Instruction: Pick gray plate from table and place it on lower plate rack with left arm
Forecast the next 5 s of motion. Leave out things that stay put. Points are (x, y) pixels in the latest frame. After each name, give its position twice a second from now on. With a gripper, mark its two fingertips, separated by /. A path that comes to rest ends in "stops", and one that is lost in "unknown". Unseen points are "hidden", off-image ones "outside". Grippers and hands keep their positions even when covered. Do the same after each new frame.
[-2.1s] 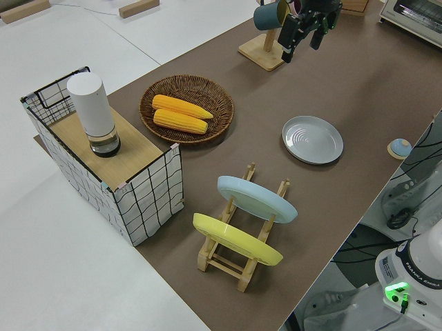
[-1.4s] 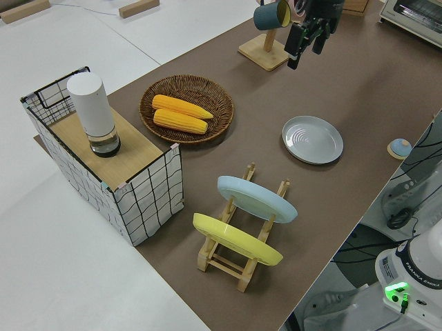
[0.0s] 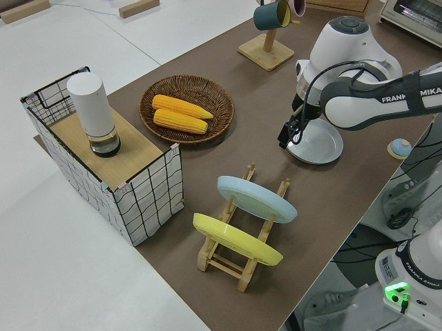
gray plate: (313, 140) (313, 140) (313, 140) (312, 138) (309, 131) (310, 130) (313, 123) (320, 109) (327, 95) (327, 95) (322, 103)
black robot gripper: (282, 146)/(301, 131) (281, 150)/(298, 135) (280, 154)/(296, 140) (280, 156)/(293, 144) (290, 150)/(293, 146) (293, 146)/(296, 142) (298, 137)/(300, 133) (304, 120)/(306, 116) (310, 103)/(312, 99) (310, 98)/(312, 94) (306, 100)/(308, 97)

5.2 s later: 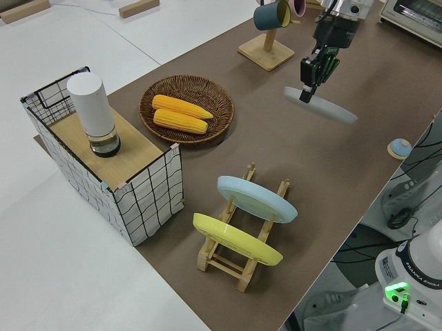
gray plate: (320, 106) (313, 118) (305, 130) (296, 142) (287, 150) (278, 159) (270, 165) stops
black robot gripper: (304, 101)/(306, 98) (298, 110)/(300, 107) (293, 120)/(295, 117) (286, 129)/(288, 126) (277, 140)/(279, 137) (268, 151)/(270, 148) (261, 159)/(263, 156) (260, 159)/(262, 156) (263, 155)/(265, 153) (266, 152)/(268, 151) (266, 153)/(267, 152)

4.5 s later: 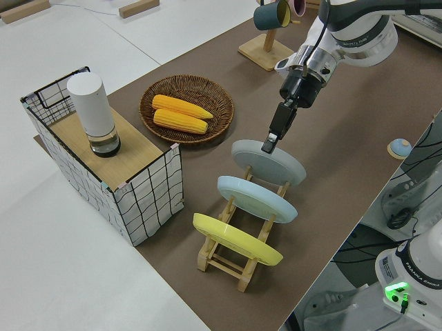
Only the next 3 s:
black robot gripper: (267, 152)/(268, 150) (266, 153)/(267, 152) (266, 142)/(268, 145) (266, 131)/(268, 137) (267, 117)/(271, 125) (272, 97)/(282, 101) (291, 75)/(306, 69)

